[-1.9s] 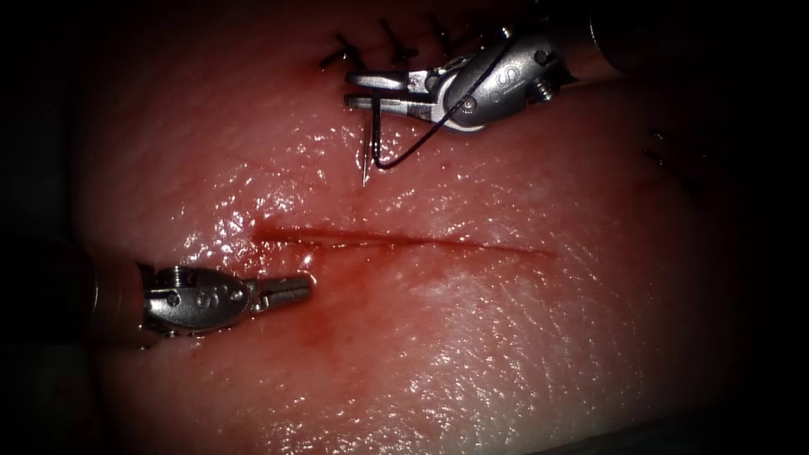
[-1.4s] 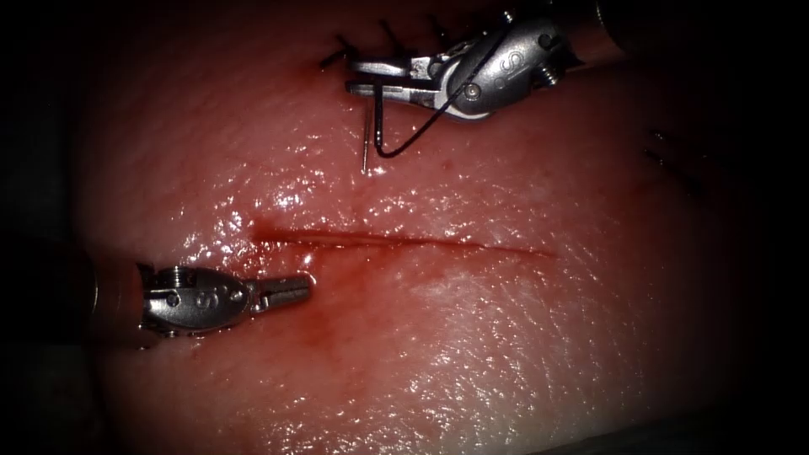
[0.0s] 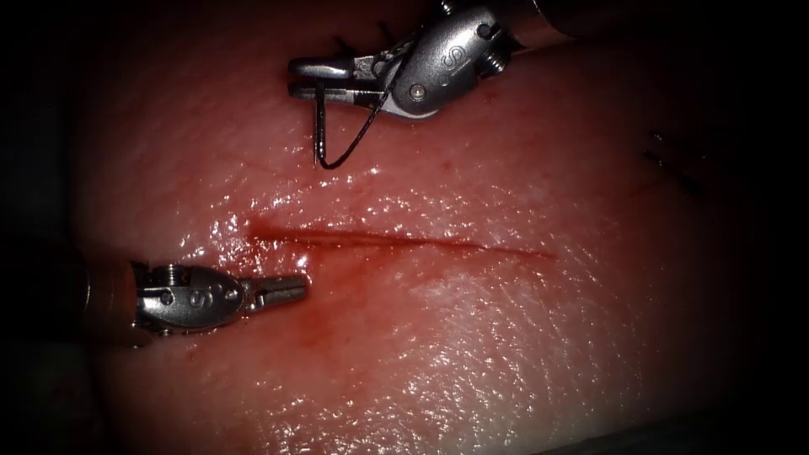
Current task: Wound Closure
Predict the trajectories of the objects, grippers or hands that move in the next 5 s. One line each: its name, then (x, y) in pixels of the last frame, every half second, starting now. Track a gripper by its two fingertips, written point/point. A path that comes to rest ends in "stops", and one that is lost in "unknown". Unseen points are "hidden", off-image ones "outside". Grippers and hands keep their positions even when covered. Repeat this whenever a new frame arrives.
curved suture needle: (319, 124) (312, 133) (312, 149) (311, 185) (315, 216) (316, 232) (311, 243) (331, 244) (329, 253) (317, 226) (305, 198)
black suture thread: (387, 88) (378, 102) (377, 118) (380, 139) (394, 156) (418, 156) (445, 147) (469, 154) (469, 158) (446, 147) (422, 135)
left gripper: (305, 279)/(306, 293) (306, 279)/(307, 292) (306, 279)/(307, 292) (305, 280)/(306, 293) (305, 281)/(306, 293) (303, 280)/(304, 292) (301, 278)/(302, 291) (305, 278)/(306, 292) (305, 278)/(306, 292) (313, 287)/(315, 300) (322, 296)/(324, 307)
right gripper: (289, 67)/(289, 90) (282, 77)/(282, 99) (282, 90)/(282, 111) (281, 124)/(281, 145) (287, 154)/(287, 173) (290, 174)/(288, 193) (286, 188)/(283, 210) (307, 192)/(305, 214) (305, 205)/(303, 226) (294, 178)/(293, 199) (283, 152)/(283, 172)

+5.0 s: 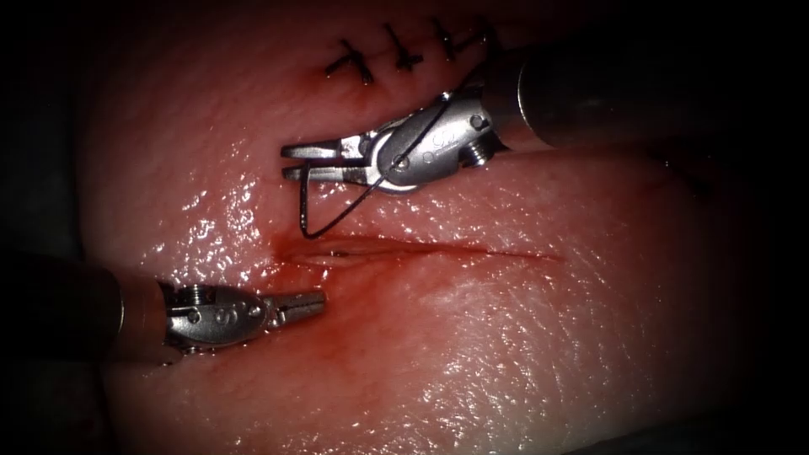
curved suture needle: (305, 198) (301, 190) (309, 201) (310, 211) (312, 218) (313, 225) (313, 226) (309, 222) (307, 226) (310, 243) (310, 255)
black suture thread: (422, 135) (421, 59) (370, 6) (311, 7) (339, 11) (367, 15) (398, 21) (372, 16) (332, 13) (313, 16) (319, 18)
left gripper: (322, 296)/(324, 307) (319, 297)/(321, 309) (317, 298)/(318, 311) (313, 298)/(314, 310) stops
right gripper: (283, 152)/(283, 172) (278, 137)/(277, 157) (277, 133)/(275, 150) (280, 151)/(276, 169) (286, 157)/(284, 190) (292, 164)/(292, 211) (285, 133)/(280, 192) (277, 134)/(273, 171) (275, 151)/(271, 169) (280, 178)/(276, 194) (284, 195)/(279, 210)

